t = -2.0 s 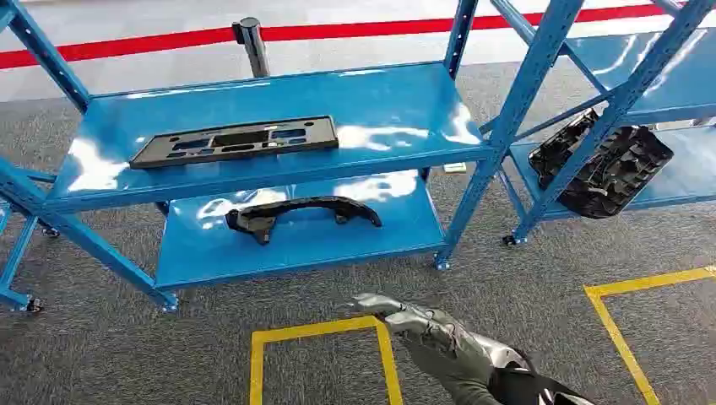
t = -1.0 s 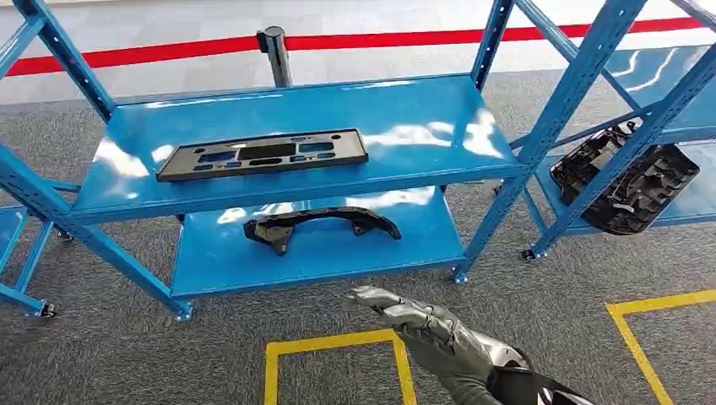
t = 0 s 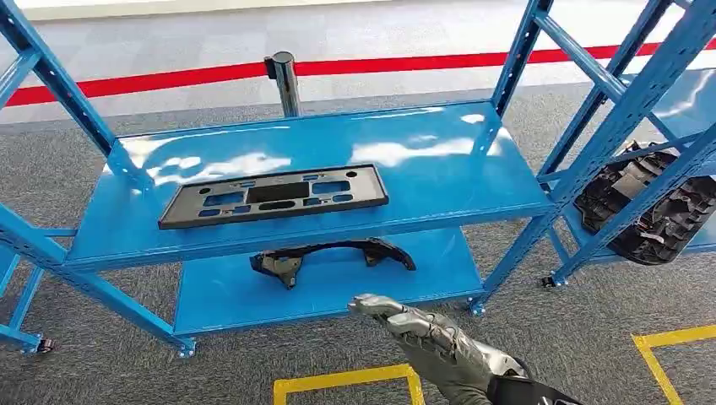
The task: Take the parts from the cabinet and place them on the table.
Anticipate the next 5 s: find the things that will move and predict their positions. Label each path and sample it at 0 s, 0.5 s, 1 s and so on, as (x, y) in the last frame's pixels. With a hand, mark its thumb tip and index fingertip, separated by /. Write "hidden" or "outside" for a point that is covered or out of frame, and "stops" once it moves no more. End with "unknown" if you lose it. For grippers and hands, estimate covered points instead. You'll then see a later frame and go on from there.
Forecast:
black plastic license plate bracket: (276, 196) (281, 216) (283, 226) (284, 228) (285, 228) (285, 228) (285, 228) (285, 228) (285, 228) (290, 231) (290, 232)
right robot hand: (395, 358)/(349, 307) (393, 361)/(347, 309) (388, 361)/(343, 304) (350, 346)/(324, 270) (275, 311)/(271, 229) (248, 302)/(242, 222) (268, 294)/(256, 225) (317, 266)/(291, 208) (328, 253)/(307, 214) (333, 250)/(316, 222) (337, 248)/(323, 225)

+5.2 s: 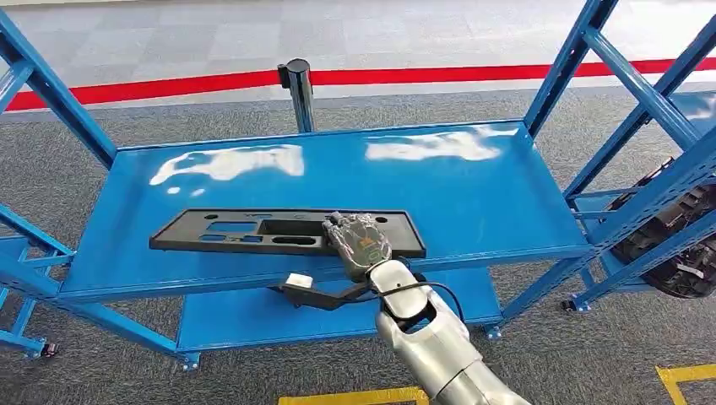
black plastic license plate bracket: (289, 233) (230, 179) (199, 176) (200, 215) (215, 219) (233, 233) (267, 253) (263, 266) (246, 257) (250, 238) (272, 223)
right robot hand: (338, 248)/(324, 224) (338, 242)/(330, 217) (343, 273)/(342, 242) (325, 332)/(336, 285) (307, 360)/(333, 305) (317, 380)/(342, 315) (337, 392)/(355, 323) (343, 389)/(356, 326) (345, 370)/(352, 318) (353, 342)/(352, 301) (368, 327)/(365, 286)

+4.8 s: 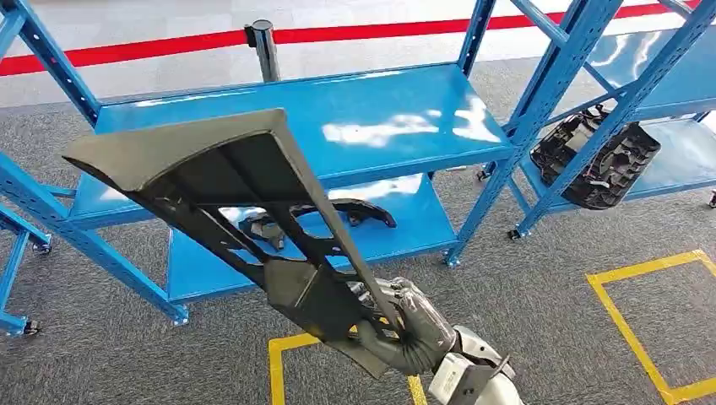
black plastic license plate bracket: (252, 226) (302, 218) (273, 253) (251, 301) (305, 295) (365, 269) (330, 272) (302, 241) (300, 241) (313, 230) (316, 232)
right robot hand: (358, 326)/(352, 291) (383, 330)/(385, 280) (376, 353)/(383, 311) (368, 374)/(380, 335) (374, 391)/(387, 342) (383, 388)/(393, 337) (389, 372)/(398, 323) (396, 352)/(404, 303) (398, 350)/(405, 302) (404, 348)/(407, 301) (406, 349)/(409, 301)

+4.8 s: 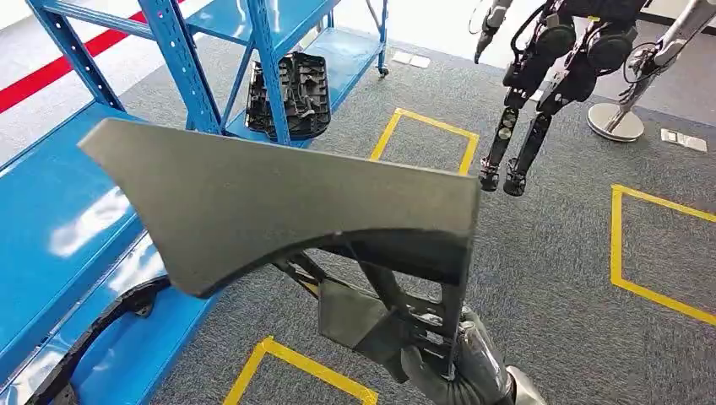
black plastic license plate bracket: (313, 233) (320, 232) (284, 222) (315, 210) (346, 215) (372, 213) (387, 202) (392, 200) (392, 198) (381, 209) (374, 207)
right robot hand: (404, 349)/(407, 301) (409, 348)/(412, 301) (399, 343)/(398, 301) (405, 340)/(406, 294) (413, 345)/(420, 301) (421, 344)/(433, 301) (427, 336)/(443, 289) (432, 332)/(448, 285) (433, 333)/(449, 286) (430, 336)/(443, 290) (427, 339)/(439, 294)

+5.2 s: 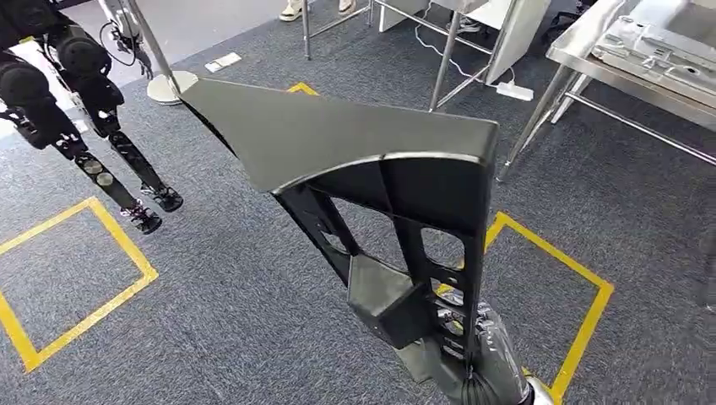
black plastic license plate bracket: (371, 205) (363, 210) (359, 214) (364, 212) (367, 207) (363, 206) (354, 209) (330, 218) (313, 226) (304, 229) (278, 243)
right robot hand: (425, 340)/(437, 295) (424, 343)/(433, 299) (422, 344)/(429, 301) (423, 344)/(429, 300) (423, 342)/(431, 298) (421, 342)/(430, 296) (418, 341)/(426, 295) (413, 342)/(415, 297) (410, 342)/(408, 299) stops

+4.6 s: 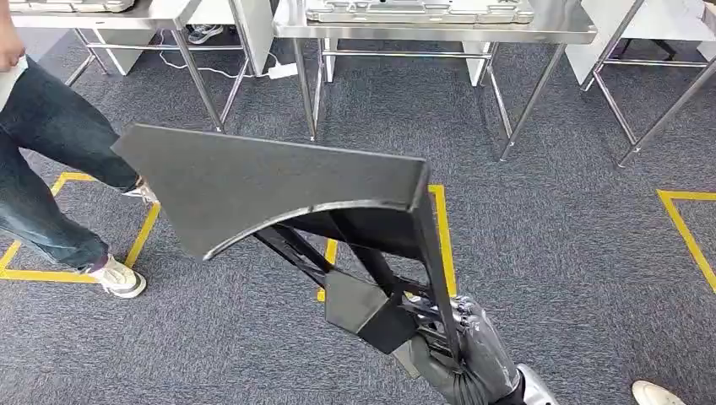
black plastic license plate bracket: (302, 230) (269, 248) (239, 264) (231, 272) (186, 338) (173, 358) (192, 337) (206, 321) (196, 332) (202, 334) (210, 332)
right robot hand: (409, 341)/(405, 299) (403, 344)/(404, 302) (398, 347)/(401, 305) (394, 348)/(390, 308) (383, 367)/(361, 329) (381, 376)/(354, 337) (381, 366)/(362, 331) (381, 355)/(369, 322) (393, 358)/(375, 317) (395, 363)/(378, 323) (400, 362)/(383, 318)

